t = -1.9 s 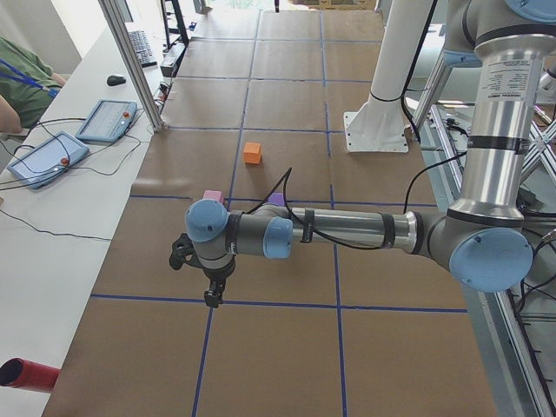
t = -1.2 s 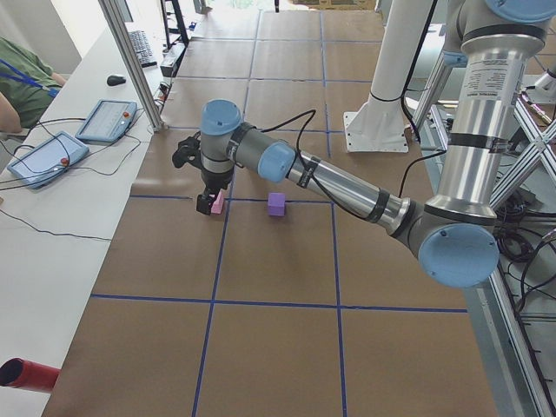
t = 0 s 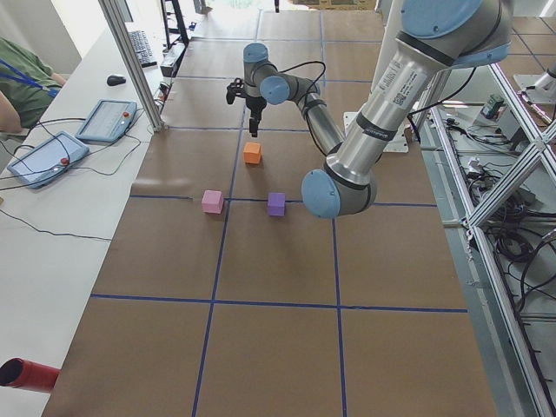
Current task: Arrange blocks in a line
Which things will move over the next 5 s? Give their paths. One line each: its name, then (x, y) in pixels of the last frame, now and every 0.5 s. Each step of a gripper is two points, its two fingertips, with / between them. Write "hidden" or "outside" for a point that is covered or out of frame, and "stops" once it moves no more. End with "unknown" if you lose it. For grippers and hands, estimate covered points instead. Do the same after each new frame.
orange block: (252, 153) (252, 153) (252, 153) (252, 153) (252, 153) (251, 148) (251, 140) (249, 141) (244, 175) (243, 187) (243, 195)
black robot gripper: (254, 136)/(255, 129) (252, 146)/(253, 137) (250, 154)/(251, 145) (251, 156)/(252, 148) (251, 160)/(252, 150) (251, 156)/(252, 146) (250, 148)/(251, 138) (249, 149)/(250, 139) (243, 183)/(243, 173) (241, 195)/(242, 185) (240, 203)/(241, 192)

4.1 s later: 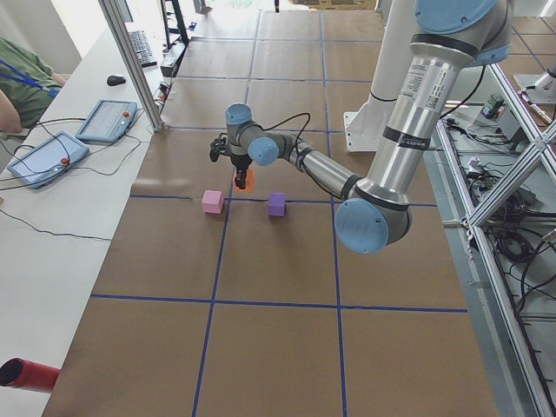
orange block: (243, 181) (243, 188) (243, 196) (243, 202) stops
black robot gripper: (242, 189)/(242, 178) (241, 196)/(242, 186) (240, 204)/(241, 193) (240, 209)/(241, 199) (240, 209)/(241, 199) (233, 212)/(234, 202) (214, 219)/(216, 210) (194, 226)/(197, 217) (195, 252)/(199, 243) (207, 289)/(211, 279) (217, 317)/(220, 308)

